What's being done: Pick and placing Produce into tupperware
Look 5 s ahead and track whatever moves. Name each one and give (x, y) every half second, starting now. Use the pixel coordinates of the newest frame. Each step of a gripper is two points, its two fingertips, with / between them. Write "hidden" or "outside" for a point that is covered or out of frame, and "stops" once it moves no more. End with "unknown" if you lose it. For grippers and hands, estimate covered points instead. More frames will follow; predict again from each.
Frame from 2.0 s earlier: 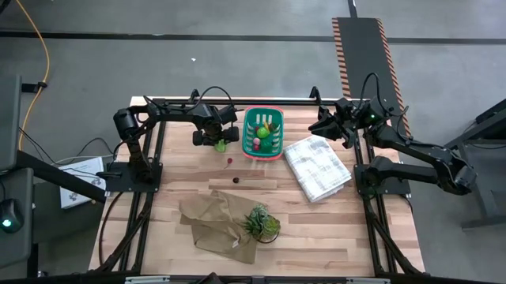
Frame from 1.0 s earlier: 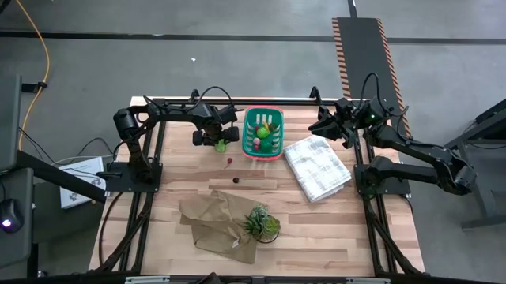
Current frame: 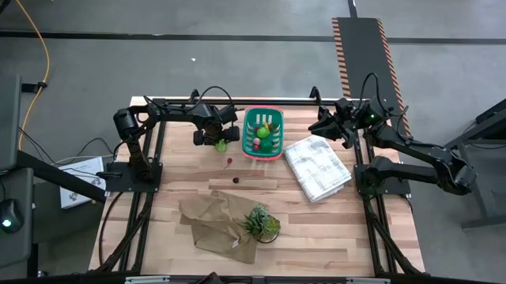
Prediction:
light green leafy vegetable: (221, 143) (225, 132) (228, 122) (241, 115) (259, 121) (263, 132) (263, 135) stops
robot's left gripper: (217, 144)/(226, 143) (220, 143)/(229, 142) (222, 127)/(231, 129) (242, 110)/(250, 113) (258, 117)/(265, 122) (263, 127)/(270, 132) (264, 128)/(272, 133) (264, 128)/(271, 133) (262, 127)/(271, 132) (259, 131)/(264, 136) (240, 124)/(244, 129)

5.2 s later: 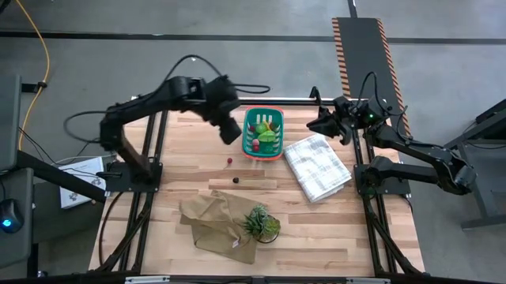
robot's left gripper: (233, 123)/(236, 128) (219, 136)/(221, 141) (216, 137)/(218, 141) (215, 141)/(216, 145) (203, 142)/(205, 146) (208, 167)/(209, 171) (220, 170)/(220, 176) (227, 173)/(227, 179) (228, 174)/(228, 180) (231, 171)/(230, 181) (234, 171)/(233, 180)
robot's right gripper: (309, 128)/(307, 126) (305, 117)/(304, 115) (301, 116)/(300, 115) (299, 120)/(298, 118) stops

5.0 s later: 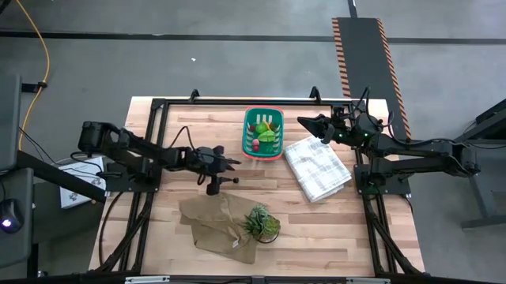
small dark berry: (236, 180) (236, 180) (236, 180) (236, 180) (236, 180) (236, 180) (236, 180) (241, 180) (248, 180) (254, 171) (259, 146)
robot's left gripper: (234, 171)/(233, 180) (237, 175)/(235, 184) (237, 176)/(235, 185) (238, 177)/(237, 185) (238, 176)/(237, 185) (238, 177)/(237, 185) (237, 180)/(236, 185) (237, 181)/(237, 185) (247, 181)/(246, 186) (257, 178)/(256, 183) (263, 147)/(263, 152)

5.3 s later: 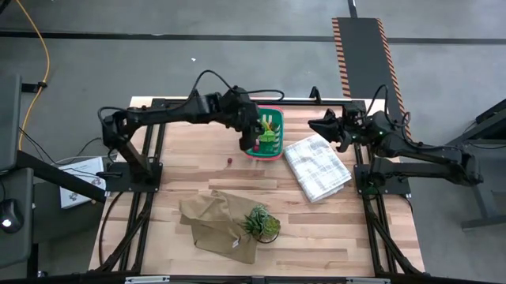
small dark berry: (262, 131) hidden hidden hidden hidden hidden hidden (253, 147) stops
robot's left gripper: (263, 130)/(263, 134) (262, 128)/(263, 132) (262, 132)/(263, 136) (259, 129)/(260, 133) (260, 130)/(260, 134) (261, 129)/(260, 135) (262, 128)/(262, 134) (248, 123)/(248, 126) (239, 117)/(240, 120) (222, 124)/(223, 127) (218, 151)/(219, 154)

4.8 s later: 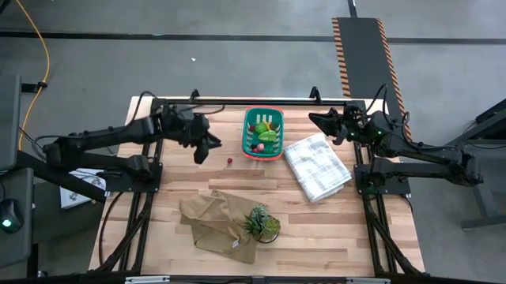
robot's left gripper: (221, 141)/(221, 144) (216, 157)/(216, 160) (220, 155)/(220, 158) (223, 156)/(224, 163) (226, 156)/(227, 165) (229, 153)/(230, 162) (229, 154)/(230, 163) (223, 158)/(224, 164) (220, 155)/(222, 161) (214, 153)/(217, 159) (219, 154)/(221, 160)
robot's right gripper: (309, 116)/(309, 115) (304, 118)/(303, 116) (301, 120)/(301, 118) (301, 120)/(301, 118) (301, 120)/(301, 118) (301, 119)/(301, 117) (301, 118)/(301, 117) (301, 120)/(301, 118) (297, 129)/(298, 128) (297, 133)/(297, 131) (296, 136)/(297, 134)

